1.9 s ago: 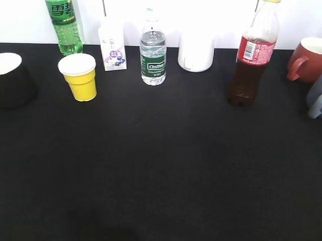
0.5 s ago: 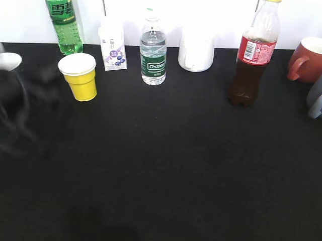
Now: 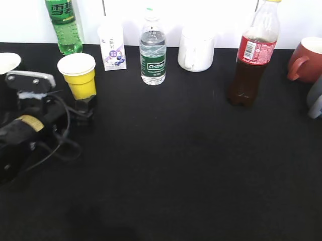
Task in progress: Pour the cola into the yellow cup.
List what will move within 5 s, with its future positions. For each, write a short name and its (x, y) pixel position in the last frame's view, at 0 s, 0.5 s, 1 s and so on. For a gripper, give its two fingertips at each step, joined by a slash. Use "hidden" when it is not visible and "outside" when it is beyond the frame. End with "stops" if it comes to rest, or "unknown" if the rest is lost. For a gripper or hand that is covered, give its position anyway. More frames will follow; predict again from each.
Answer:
yellow paper cup: (79, 77) (80, 77) (79, 81) (78, 82) (77, 82) (77, 82) (77, 82) (77, 82) (80, 84) (147, 72) (180, 67)
cola bottle with red label: (255, 53) (255, 53) (255, 53) (255, 53) (255, 53) (255, 53) (255, 53) (255, 51) (255, 43) (262, 11) (260, 15)
robot's left gripper: (67, 96)/(94, 99) (84, 85)/(102, 87) (88, 91)/(104, 99) (94, 90)/(109, 102) (94, 91)/(108, 103) (94, 91)/(108, 103) (94, 91)/(108, 103) (94, 91)/(108, 102) (94, 91)/(108, 103) (161, 81)/(175, 95) (194, 78)/(209, 93)
robot's right gripper: outside outside outside outside (303, 30)/outside (260, 84)/(285, 80) (249, 85)/(272, 80) (235, 70)/(256, 65) (235, 66)/(249, 61) (243, 26)/(259, 12) (245, 29)/(259, 5)

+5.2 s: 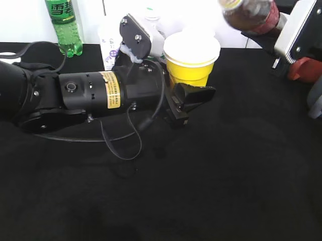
yellow paper cup: (191, 66) (199, 75) (199, 74) (198, 74) (198, 76) (198, 75) (193, 68) (161, 63) (104, 70) (80, 83) (80, 86)
cola bottle with red label: (259, 16) (254, 23) (253, 19) (253, 22) (252, 21) (256, 14) (260, 8) (260, 7) (260, 7) (260, 7) (258, 10)
robot's left gripper: (194, 79)/(209, 94) (201, 90)/(216, 105) (199, 88)/(215, 103) (199, 89)/(215, 103) (198, 90)/(214, 105) (199, 89)/(214, 103) (204, 83)/(220, 98) (153, 62)/(168, 71) (91, 68)/(107, 75) (86, 93)/(102, 96) (72, 102)/(95, 107)
robot's right gripper: (246, 29)/(258, 4) (248, 29)/(257, 3) (254, 20)/outside (254, 17)/outside (255, 16)/outside (247, 20)/outside (240, 20)/(254, 11) stops

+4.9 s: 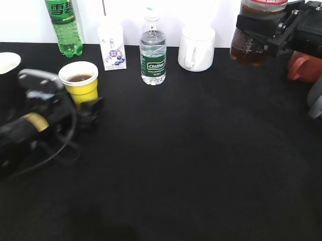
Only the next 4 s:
cola bottle with red label: (260, 7) (248, 29) (245, 40) (241, 51) (237, 62) stops
robot's left gripper: (79, 98)/(101, 103) (49, 101)/(74, 107) (53, 96)/(78, 103) (55, 97)/(79, 104) (24, 103)/(50, 105) outside stops
robot's right gripper: (241, 18)/(255, 10) (222, 49)/(236, 40) (216, 82)/(231, 76) (219, 102)/(244, 95) (270, 94)/(302, 87) (301, 60)/outside outside stops

